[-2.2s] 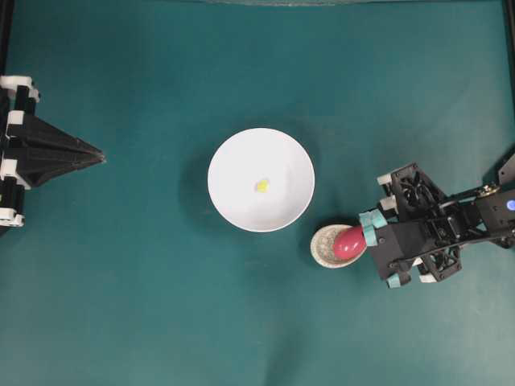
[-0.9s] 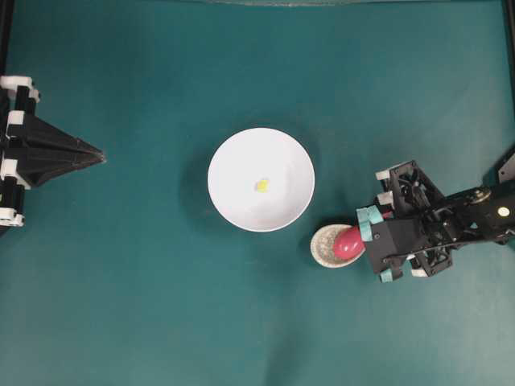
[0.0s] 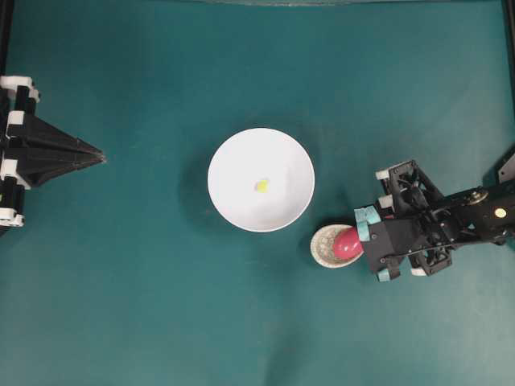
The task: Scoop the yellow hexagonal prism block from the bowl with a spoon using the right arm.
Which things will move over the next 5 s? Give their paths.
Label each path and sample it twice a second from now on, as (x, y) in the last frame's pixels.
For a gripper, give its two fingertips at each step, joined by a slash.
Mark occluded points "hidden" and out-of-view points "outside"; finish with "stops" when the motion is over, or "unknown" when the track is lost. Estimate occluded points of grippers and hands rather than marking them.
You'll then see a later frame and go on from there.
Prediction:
red soup spoon: (367, 232) (367, 232) (370, 231) (370, 236) (370, 240) stops
right gripper: (370, 220)/(376, 236) (371, 223)/(375, 234) (373, 223)/(376, 233) (374, 228)/(375, 245) (375, 227)/(376, 251) (374, 229)/(375, 253) (371, 228)/(372, 254) (370, 228)/(371, 254) (369, 234)/(370, 252) (370, 239)/(371, 249) (374, 238)/(375, 247)

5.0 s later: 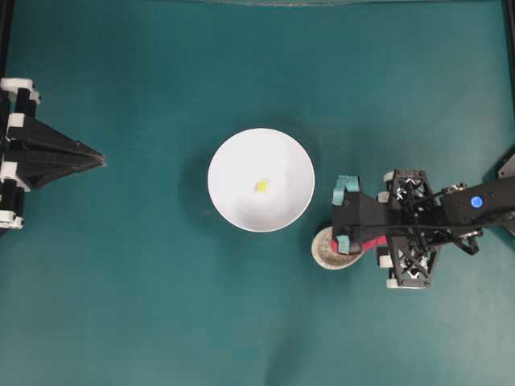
red soup spoon: (371, 243) (371, 241) (369, 239) (365, 237) (370, 237) (367, 232) (364, 228) (364, 227) (364, 227) (363, 230) (363, 233)
right gripper: (373, 238)/(374, 247) (376, 235)/(377, 246) (375, 229)/(376, 245) (373, 221)/(374, 245) (372, 219)/(374, 244) (369, 217)/(375, 243) (367, 213)/(374, 238) (366, 211)/(373, 236) (364, 212)/(372, 236) (367, 218)/(373, 234) (369, 223)/(373, 233)

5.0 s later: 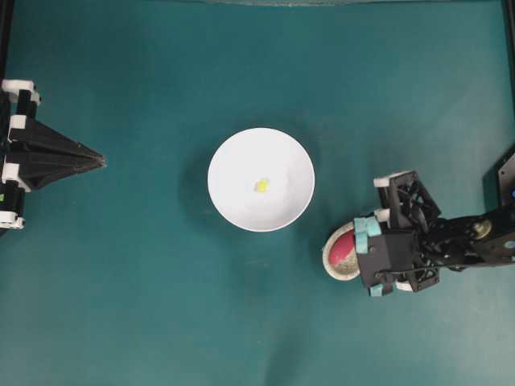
red soup spoon: (363, 233) (372, 240) (373, 251) (370, 258) (366, 257) (363, 258) (365, 265) (363, 260) (362, 258) (366, 260) (373, 265)
right gripper: (369, 223)/(373, 233) (377, 234)/(379, 244) (378, 245)/(379, 255) (374, 252)/(375, 261) (370, 252)/(370, 261) (367, 254)/(365, 263) (369, 262)/(366, 270) (371, 259)/(367, 266) (368, 258)/(364, 264) (372, 261)/(368, 267) (378, 265)/(374, 272)

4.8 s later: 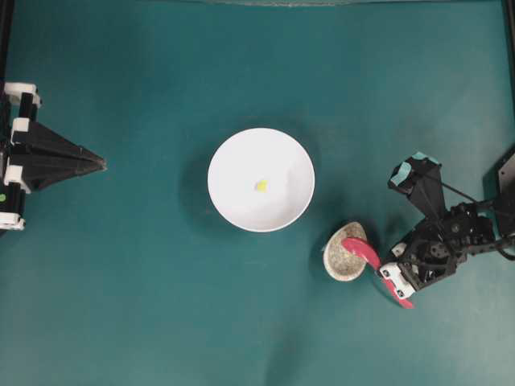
red soup spoon: (376, 266) (370, 264) (368, 260) (369, 254) (362, 247) (356, 240) (352, 235) stops
right gripper: (380, 265)/(376, 273) (376, 264)/(371, 272) (376, 260)/(369, 271) (378, 249)/(370, 268) (376, 236)/(373, 258) (374, 223)/(376, 248) (371, 216)/(377, 241) (364, 216)/(377, 239) (357, 248)/(370, 269) (346, 252)/(361, 273) (330, 254)/(345, 275)

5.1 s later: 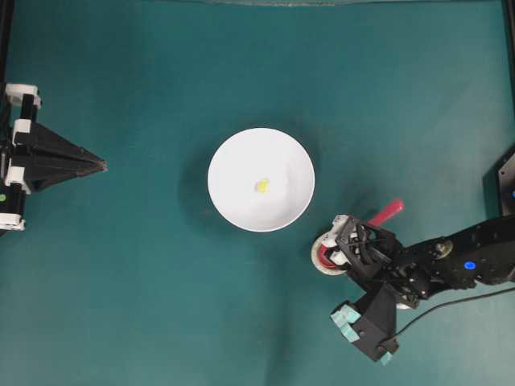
red soup spoon: (354, 237) (353, 242) (353, 248) stops
right gripper: (326, 255)/(341, 275) (315, 258)/(332, 278) (304, 260)/(322, 281) (299, 257)/(315, 280) (296, 251)/(308, 278) (291, 238)/(297, 271) (292, 224)/(294, 254) (324, 209)/(328, 238) (370, 200)/(373, 229) (393, 206)/(396, 234) (399, 224)/(405, 251)

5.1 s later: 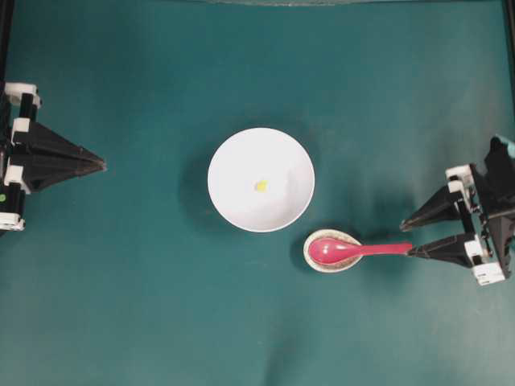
red soup spoon: (356, 250) (356, 250) (356, 250) (356, 250) (356, 250) (356, 250) (356, 250) (352, 236) (345, 213) (336, 192) (322, 178)
right gripper: (400, 226)/(406, 253) (391, 226)/(396, 253) (379, 233)/(381, 259) (373, 236)/(375, 261) (373, 239)/(374, 263) (369, 239)/(370, 262) (368, 240)/(369, 257) (365, 228)/(366, 241) (361, 203)/(361, 217) (353, 180)/(353, 196) (339, 163)/(340, 178)

